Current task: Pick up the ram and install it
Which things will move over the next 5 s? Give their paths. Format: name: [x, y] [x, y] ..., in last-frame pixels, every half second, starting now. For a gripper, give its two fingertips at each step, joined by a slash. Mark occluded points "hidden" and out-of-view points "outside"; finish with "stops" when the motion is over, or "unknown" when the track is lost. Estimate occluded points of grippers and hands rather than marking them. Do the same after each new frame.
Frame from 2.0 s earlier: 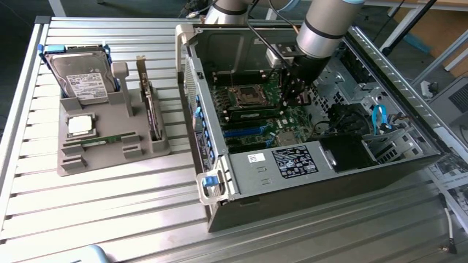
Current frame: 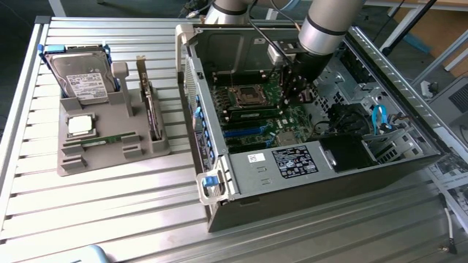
black robot gripper: [282, 107]/[282, 105] [283, 106]/[282, 104] [283, 105]/[282, 103] [283, 105]/[282, 103] [282, 105]/[282, 103] [281, 105]/[280, 103] [278, 105]/[277, 103] [274, 106]/[273, 103] [270, 106]/[269, 104] [265, 107]/[265, 105] [261, 107]/[260, 105]

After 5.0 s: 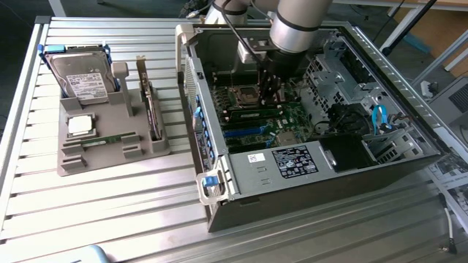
black robot gripper: [261, 107]/[260, 105] [256, 108]/[255, 106] [250, 109]/[250, 107] [249, 109]/[248, 107] stops

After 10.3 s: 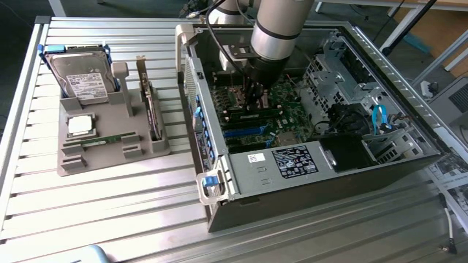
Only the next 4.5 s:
black robot gripper: [246, 113]/[246, 111] [246, 113]/[246, 111] [246, 113]/[246, 111] [246, 113]/[246, 111] [246, 113]/[246, 111] [247, 111]/[246, 109] [249, 108]/[248, 105] [250, 104]/[250, 102] [252, 101]/[251, 98] [254, 97]/[253, 95]

